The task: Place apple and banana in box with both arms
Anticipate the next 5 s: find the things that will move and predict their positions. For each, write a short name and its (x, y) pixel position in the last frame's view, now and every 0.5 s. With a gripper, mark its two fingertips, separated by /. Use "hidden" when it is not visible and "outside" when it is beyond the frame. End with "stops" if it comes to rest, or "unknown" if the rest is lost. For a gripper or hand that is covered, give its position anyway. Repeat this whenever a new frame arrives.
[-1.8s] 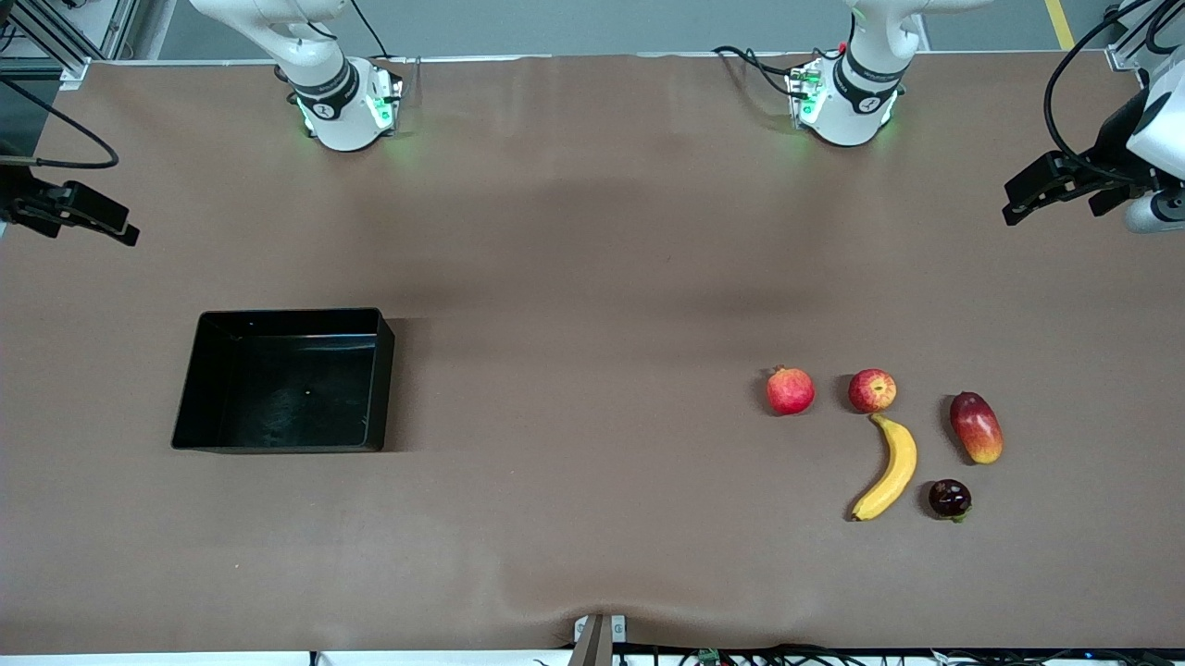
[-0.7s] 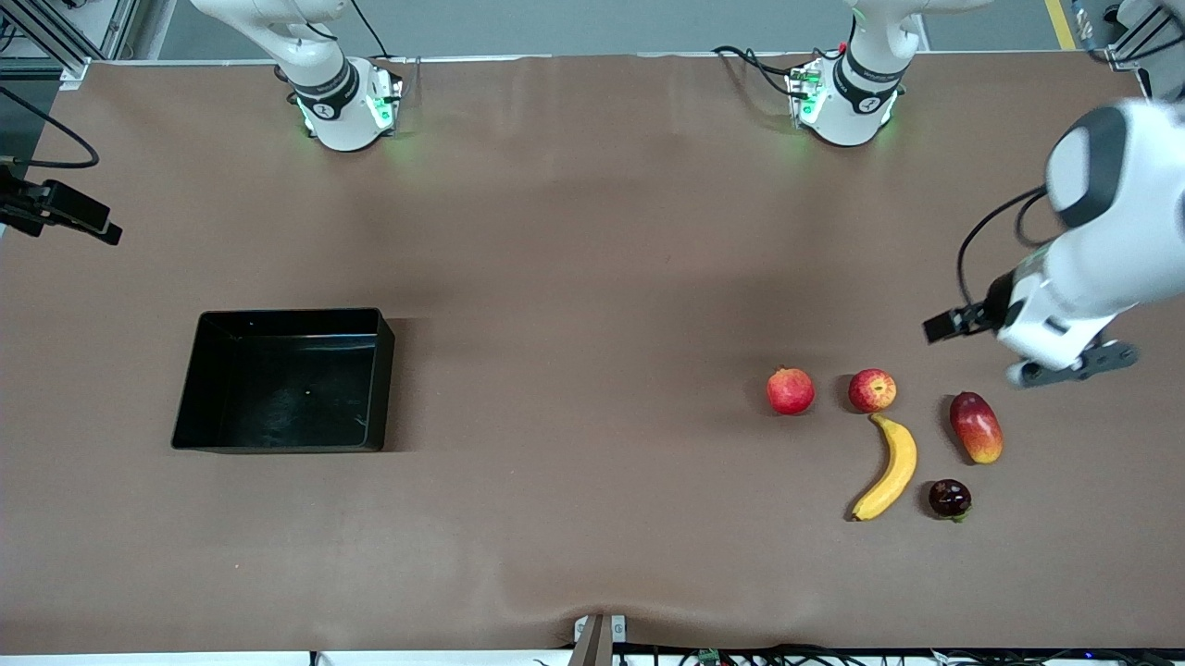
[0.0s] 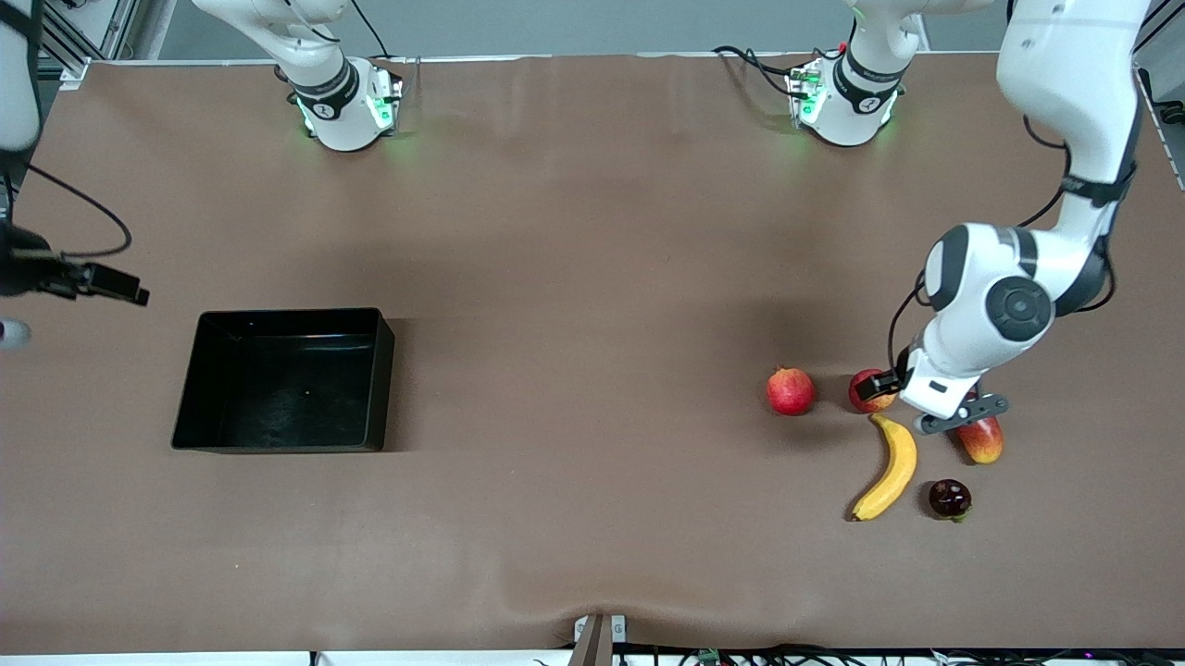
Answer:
black box: (285, 379) (285, 379) (285, 379) (285, 379) (294, 379) (347, 379) (433, 377) (583, 338) (615, 331) stops
red-yellow apple: (872, 390) (872, 390) (880, 398) (930, 388) (982, 370) (995, 368) (1004, 366) (973, 365) (871, 341) (756, 321) hidden
robot's left gripper: (868, 396)/(917, 381) (852, 399)/(895, 386) (863, 407)/(899, 396) (913, 399)/(955, 385) (970, 380)/(1014, 361) (986, 378)/(1031, 360) (986, 379)/(1032, 362) (953, 376)/(999, 362) (851, 349)/(894, 337) (709, 329)/(749, 312) (650, 324)/(684, 306)
robot's right gripper: (78, 291)/(143, 297) (97, 342)/(155, 344) (134, 375)/(187, 375) (166, 386)/(213, 384) (200, 383)/(210, 383) (216, 390)/(218, 390) (342, 378)/(344, 378) (498, 330)/(499, 330) (527, 325)/(529, 325) (516, 326)/(545, 328) (411, 347)/(462, 353)

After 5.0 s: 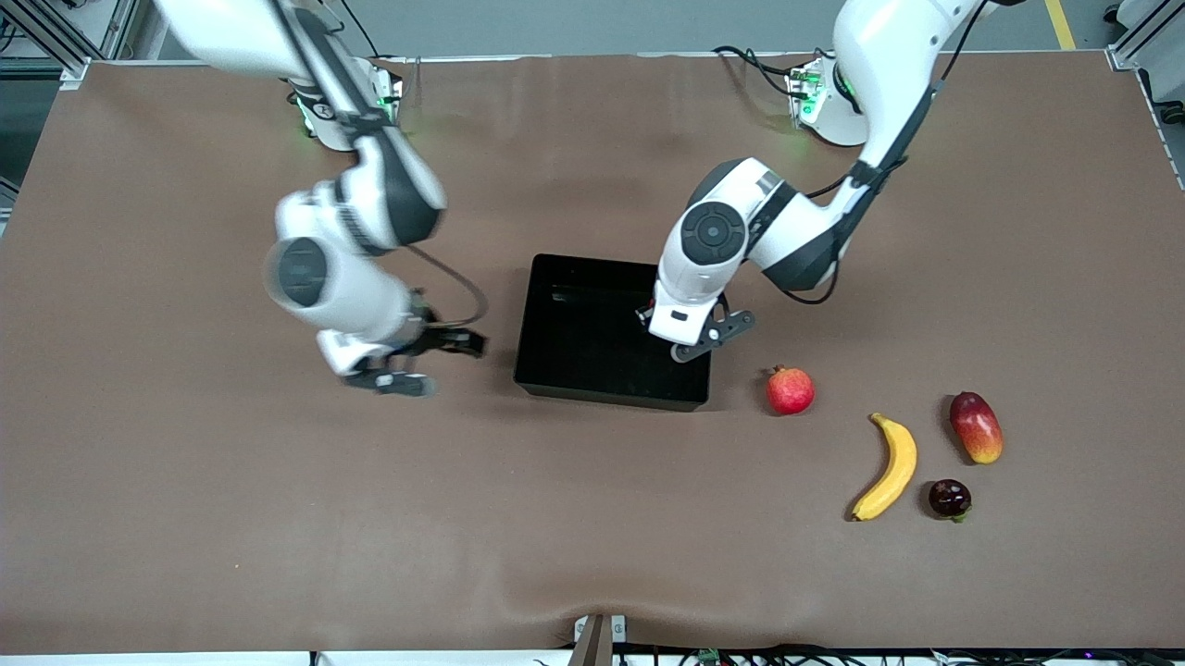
yellow banana: (892, 470) (892, 470) (892, 470) (892, 470) (892, 470) (892, 470) (892, 471) (865, 463) (756, 414) (628, 350) (588, 336)
robot's left gripper: (652, 324)/(687, 306) (648, 323)/(681, 307) (652, 335)/(697, 313) (770, 358)/(827, 334) (855, 421)/(910, 405) (887, 443)/(939, 438) (877, 453)/(910, 450) (883, 453)/(906, 452) (744, 391)/(768, 387) (611, 312)/(634, 312) (601, 319)/(623, 320)
robot's right gripper: (425, 346)/(476, 352) (249, 330)/(306, 331) (120, 270)/(185, 270) (73, 227)/(145, 233) (57, 223)/(132, 230) (54, 223)/(130, 230) (82, 233)/(158, 236) (82, 231)/(157, 235) (64, 236)/(142, 240) stops

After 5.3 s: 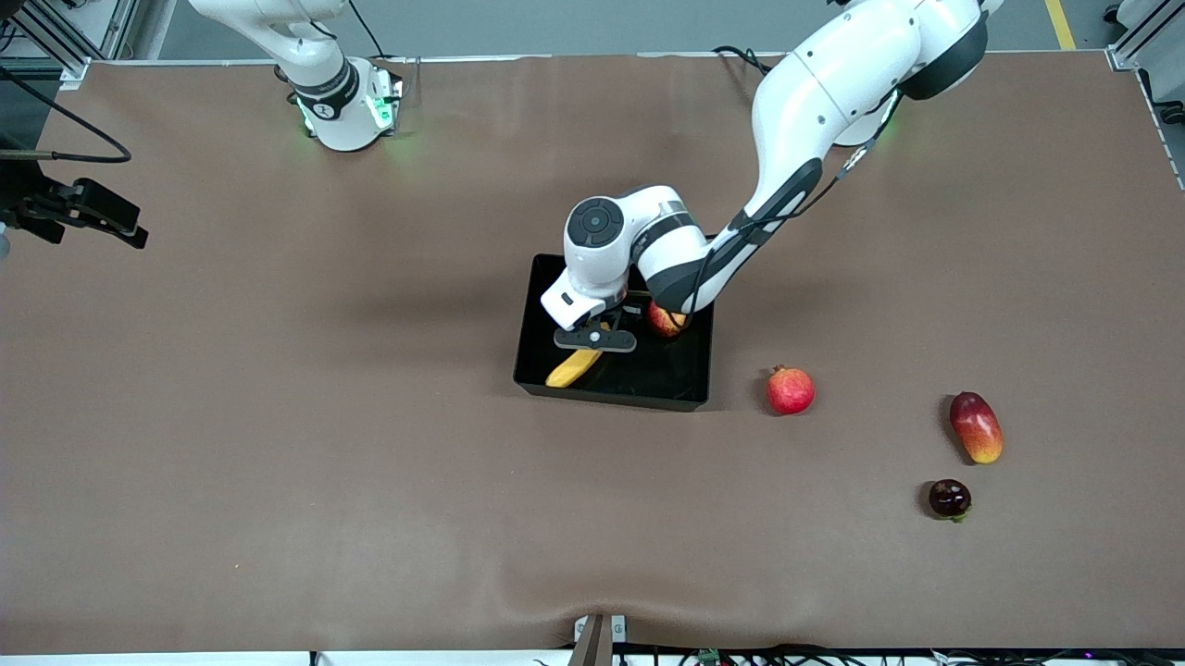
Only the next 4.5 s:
robot's left gripper: (589, 330)/(611, 331) (591, 358)/(644, 358) (803, 382)/(870, 380) (968, 338)/(1048, 328) (1007, 272)/(1094, 266) (1010, 213)/(1094, 205) (1001, 197)/(1079, 188) (1014, 209)/(1091, 199) stops

